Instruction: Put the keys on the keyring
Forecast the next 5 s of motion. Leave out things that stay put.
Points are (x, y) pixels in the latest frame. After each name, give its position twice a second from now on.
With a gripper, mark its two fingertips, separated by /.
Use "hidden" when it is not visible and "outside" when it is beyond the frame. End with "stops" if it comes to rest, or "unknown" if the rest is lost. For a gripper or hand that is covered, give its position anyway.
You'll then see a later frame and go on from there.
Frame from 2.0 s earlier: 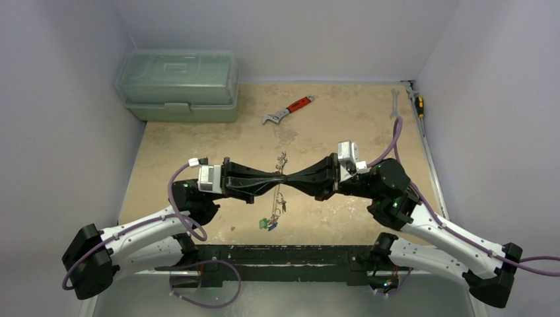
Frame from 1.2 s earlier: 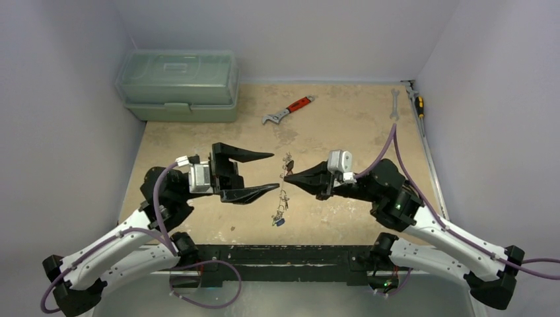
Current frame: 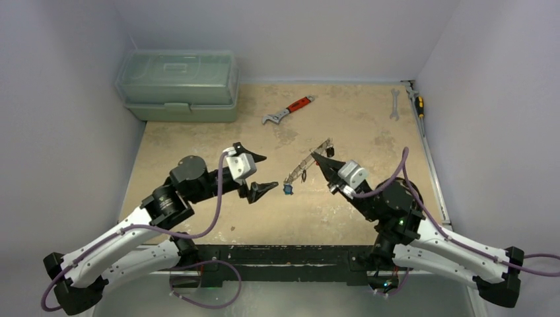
large metal keyring with tagged keys: (308, 163) (339, 128) (365, 102) (379, 95) (385, 96) (382, 99) (379, 99) (377, 100) (373, 102) (370, 104) (368, 105)
single key with blue tag: hidden (351, 181) (351, 181) hidden hidden hidden hidden hidden (346, 191) stops
robot's left gripper: (268, 158)/(278, 182) (281, 169)/(291, 182) (324, 168)/(334, 178) (350, 170)/(358, 178) (352, 175)/(357, 181) (355, 175)/(357, 178) (354, 178)/(355, 179) (350, 185)/(350, 186) (345, 180)/(350, 185) (342, 186)/(347, 190) (342, 186)/(347, 190)
robot's right gripper: (312, 152)/(312, 152) (352, 115)/(352, 115) (386, 92)/(386, 92) (414, 75)/(414, 75) (410, 81)/(410, 81) (405, 82)/(405, 82) (404, 83)/(404, 83) (402, 83)/(402, 83) (395, 86)/(395, 86) (392, 88)/(392, 88) (391, 89)/(391, 89)

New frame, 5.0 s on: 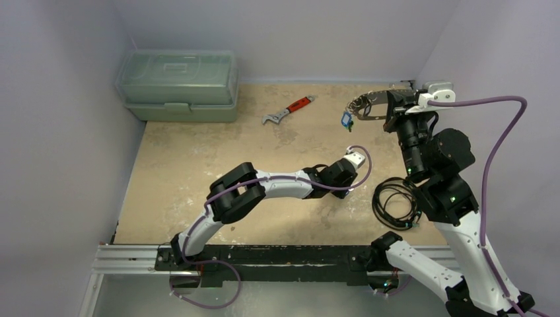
large metal keyring with tagged keys: (368, 105) (368, 106) (368, 106) (368, 106) (367, 107) (364, 111) (358, 122) (340, 134) (320, 146) (304, 164) (295, 181)
single key with blue tag: (344, 193) (342, 194) (342, 194) (342, 194) hidden (330, 197) (314, 184) hidden hidden hidden hidden
robot's left gripper: (342, 186)/(347, 190) (346, 184)/(351, 187) (347, 186)/(348, 187) (348, 186)/(350, 187) (351, 186)/(351, 187) (334, 189)/(335, 190) (319, 178)/(319, 179) (280, 171)/(281, 172) (262, 167)/(263, 168) (262, 170)/(263, 171) (269, 178)/(269, 179)
robot's right gripper: (391, 89)/(391, 89) (391, 89)/(391, 89) (389, 89)/(389, 89) (389, 89)/(389, 89) (389, 90)/(389, 90) (385, 94)/(385, 94) (374, 105)/(374, 105) (350, 114)/(350, 114) (323, 132)/(323, 132) (304, 155)/(304, 155) (294, 174)/(294, 174)

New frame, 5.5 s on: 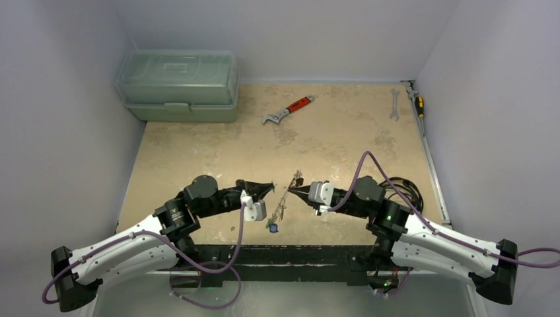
single key with blue tag: (272, 187) (272, 192) (273, 195) (274, 197) (275, 198) (275, 200) stops
robot's left gripper: (273, 184)/(274, 185) (273, 192)/(273, 194) (273, 191)/(273, 192) (273, 195)/(273, 196) (274, 197)/(274, 198) (274, 199)/(274, 200) (274, 199)/(274, 200) (274, 199)/(274, 200) (274, 199)/(274, 200) (273, 194)/(273, 204) (274, 193)/(274, 201)
robot's right gripper: (288, 188)/(288, 188) (284, 195)/(284, 195) (281, 199)/(281, 199) stops

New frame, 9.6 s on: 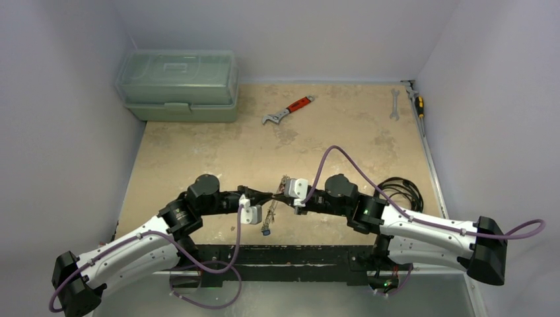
robot's left gripper: (273, 195)/(273, 197) (273, 191)/(273, 200) (274, 194)/(274, 196) (272, 187)/(272, 188) (270, 187)/(270, 188) (269, 179)/(271, 197) (270, 183)/(271, 194) (275, 192)/(274, 200) stops

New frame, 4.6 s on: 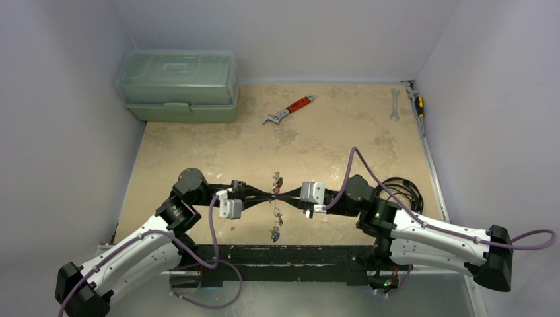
robot's left gripper: (275, 196)/(275, 198) (274, 193)/(274, 195) (272, 190)/(272, 192) (272, 191)/(272, 193) (272, 191)/(272, 193) (271, 183)/(271, 197) (272, 186)/(272, 195) (272, 191)/(272, 192) (272, 188)/(272, 190) (273, 188)/(273, 190) (272, 183)/(273, 193)
robot's right gripper: (273, 196)/(273, 196) (273, 199)/(274, 190) (271, 195)/(272, 184) (270, 195)/(271, 189) (269, 193)/(269, 193) (270, 194)/(270, 194) (272, 191)/(272, 191) (273, 190)/(273, 190) stops

